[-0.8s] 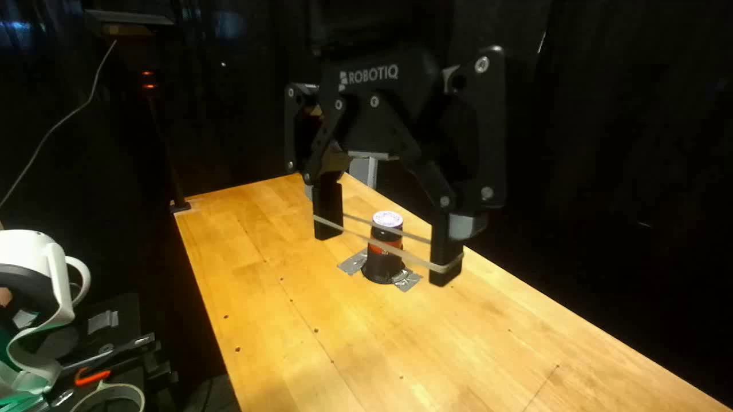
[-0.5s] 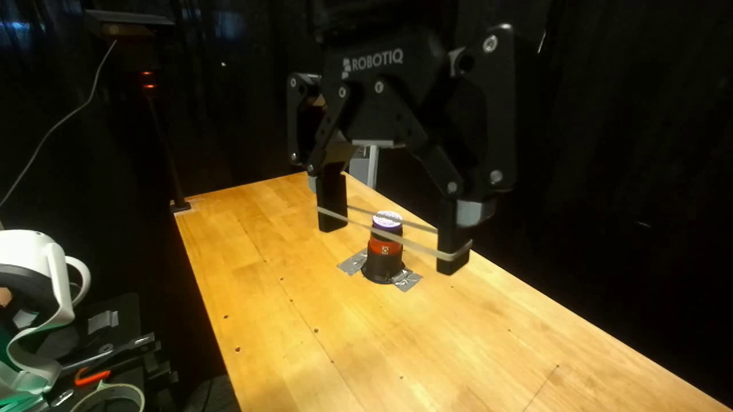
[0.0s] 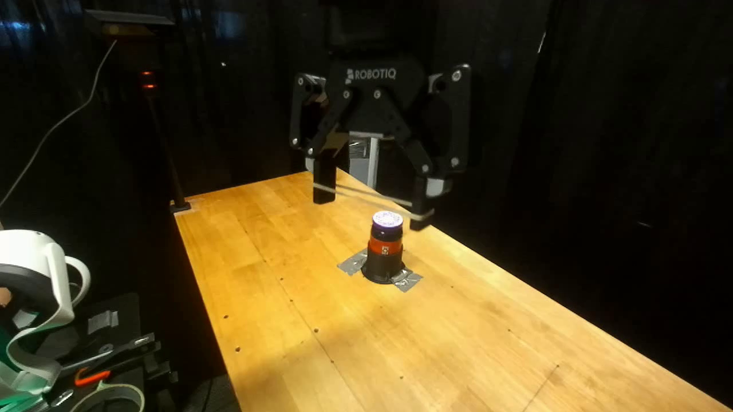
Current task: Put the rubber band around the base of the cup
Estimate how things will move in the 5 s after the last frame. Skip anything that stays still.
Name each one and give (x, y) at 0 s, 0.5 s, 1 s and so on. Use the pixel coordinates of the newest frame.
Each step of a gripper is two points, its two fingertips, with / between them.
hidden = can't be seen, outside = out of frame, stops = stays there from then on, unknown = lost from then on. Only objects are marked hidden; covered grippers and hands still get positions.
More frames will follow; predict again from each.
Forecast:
rubber band: (372, 200) (387, 168) (399, 172) (415, 192) (416, 210) (410, 215) (404, 218) (397, 221) (394, 224) (390, 227) (388, 231)
gripper: (421, 234)/(328, 209) (414, 180)/(357, 167) (421, 186)/(381, 174) (434, 205)/(398, 192) (435, 227)/(401, 213) (421, 229)/(389, 212) (416, 236)/(385, 218) (412, 239)/(381, 219) (408, 241)/(377, 220) (404, 243)/(373, 222) (399, 247)/(367, 226)

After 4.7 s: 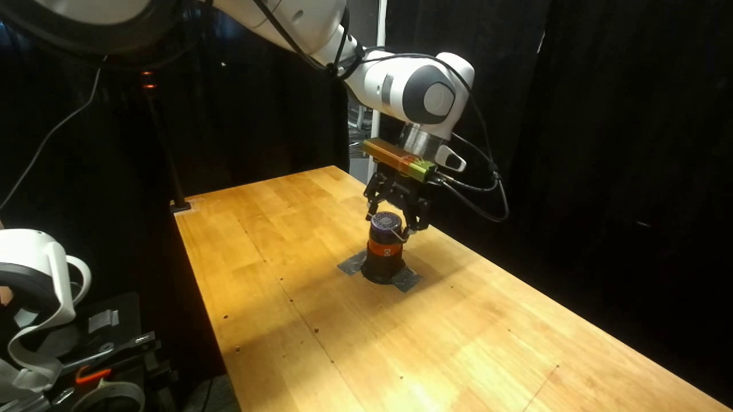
gripper: (402, 244)/(371, 223) (396, 251)/(365, 229) (389, 256)/(367, 240) (380, 260)/(375, 257) (388, 259)/(385, 258) (397, 262)/(394, 261) (397, 257)/(394, 256) (396, 251)/(393, 249) (379, 242)/(375, 241) (378, 231)/(375, 230) (380, 234)/(376, 233)

